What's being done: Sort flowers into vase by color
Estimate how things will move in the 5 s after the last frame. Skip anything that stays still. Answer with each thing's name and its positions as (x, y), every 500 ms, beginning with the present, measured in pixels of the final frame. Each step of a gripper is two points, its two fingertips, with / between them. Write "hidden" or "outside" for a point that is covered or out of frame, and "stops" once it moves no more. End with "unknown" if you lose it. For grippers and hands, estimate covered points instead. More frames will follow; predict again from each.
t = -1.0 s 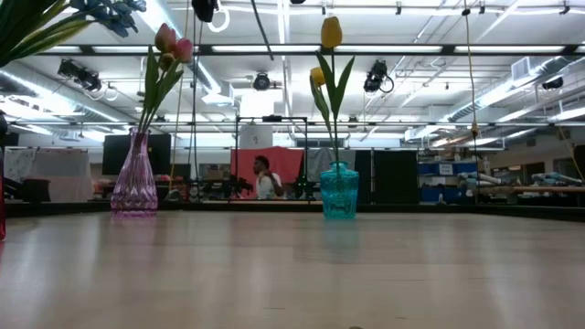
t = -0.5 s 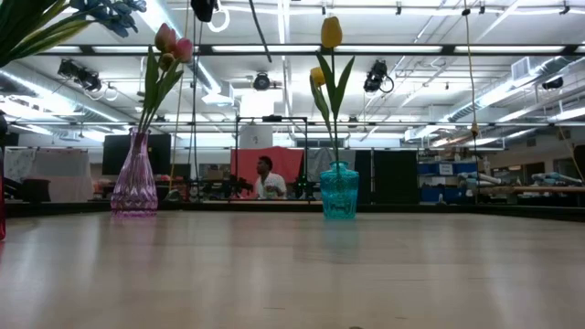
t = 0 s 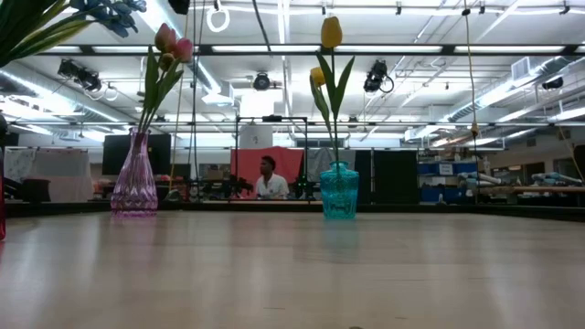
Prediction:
yellow tulip with green stem: (259, 18) (311, 19) (369, 37) (403, 54) (401, 69) (367, 66) (346, 68) (340, 62) (336, 70) (334, 85) (331, 101)
robot's right gripper: outside outside outside (387, 34)/(387, 35) (391, 64)/(390, 65) (358, 54)/(358, 55) (338, 61)/(338, 61) (333, 52)/(333, 52) (330, 61)/(330, 61) (322, 69)/(322, 70) (320, 83)/(320, 85)

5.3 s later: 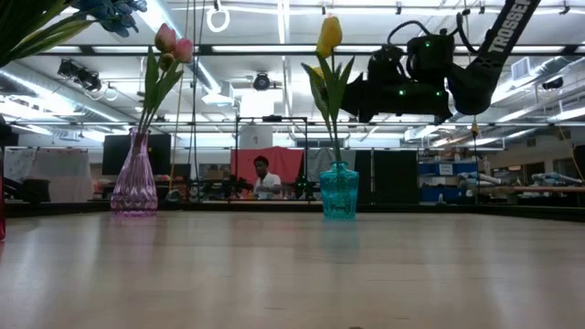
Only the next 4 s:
yellow tulip with green stem: (330, 110) (321, 118) (316, 122) stops
robot's left gripper: outside outside (147, 1)/outside (147, 14)/outside (150, 31)/(137, 14) stops
robot's right gripper: (321, 92)/(322, 96) (351, 103)/(352, 110) (394, 71)/(395, 80) (425, 85)/(425, 94) (433, 69)/(430, 81) stops

